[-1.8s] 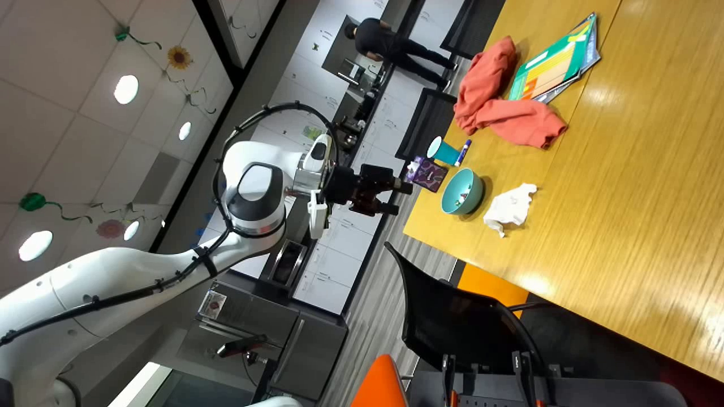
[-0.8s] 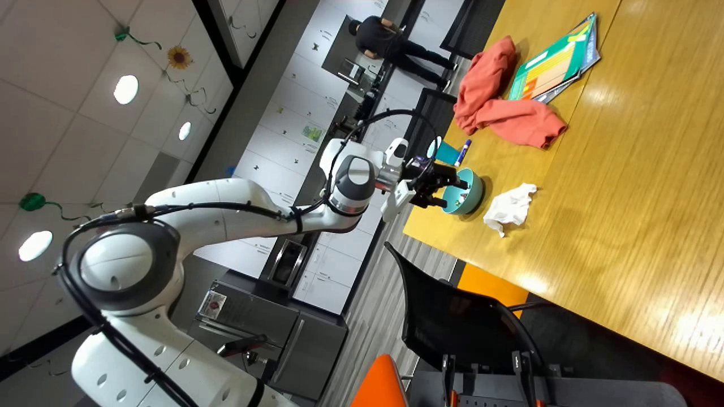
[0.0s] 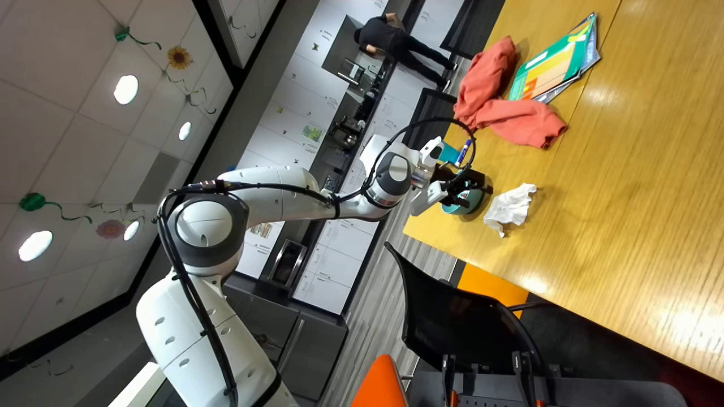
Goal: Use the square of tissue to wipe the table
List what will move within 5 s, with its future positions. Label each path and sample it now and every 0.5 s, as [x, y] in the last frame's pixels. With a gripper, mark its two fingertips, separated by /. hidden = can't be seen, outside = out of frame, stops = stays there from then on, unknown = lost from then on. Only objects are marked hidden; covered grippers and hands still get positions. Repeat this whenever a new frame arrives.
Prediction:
white tissue: [510, 208] [512, 206] [514, 204] [517, 202] [526, 198] [550, 199] [562, 208] [572, 206] [602, 200] [636, 198] [635, 200]
gripper: [491, 191]/[469, 205] [500, 204]/[478, 217] [505, 210]/[489, 219] [500, 214]/[497, 215] [503, 206]/[502, 206] [526, 210]/[526, 210] [537, 217]/[536, 217] [546, 220]/[546, 220] [564, 213]/[564, 213] [618, 210]/[618, 210] [600, 206]/[600, 206]

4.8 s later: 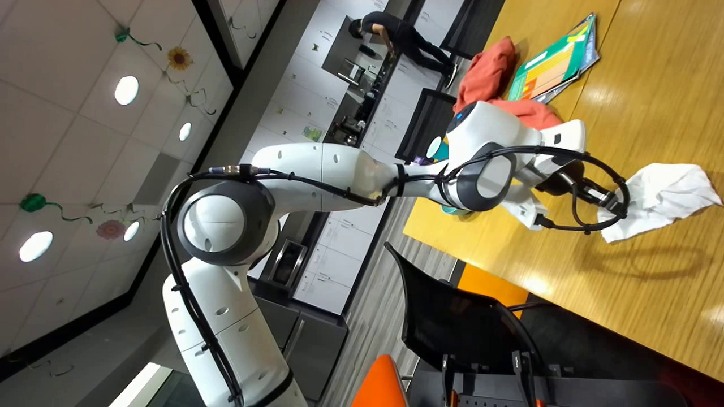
white tissue: [658, 199] [600, 201] [541, 202] [572, 197] [623, 200] [645, 204] [598, 202] [571, 199] [593, 193] [623, 190] [660, 189]
gripper: [621, 209]/[620, 209] [561, 208]/[560, 207] [526, 218]/[525, 218] [545, 213]/[544, 213] [593, 211]/[592, 211] [620, 217]/[619, 216] [567, 217]/[567, 217] [528, 216]/[527, 216] [552, 210]/[551, 210] [599, 205]/[598, 205] [617, 197]/[616, 196]

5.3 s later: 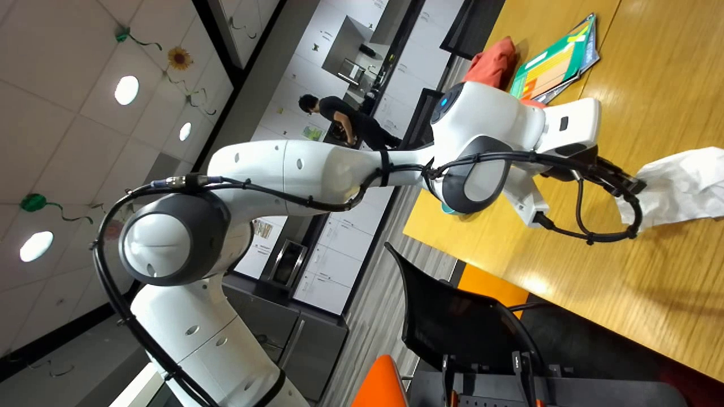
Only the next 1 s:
white tissue: [680, 189] [689, 190] [691, 208]
gripper: [642, 187]/[642, 186] [671, 190]/[652, 175] [671, 197]/[634, 164]

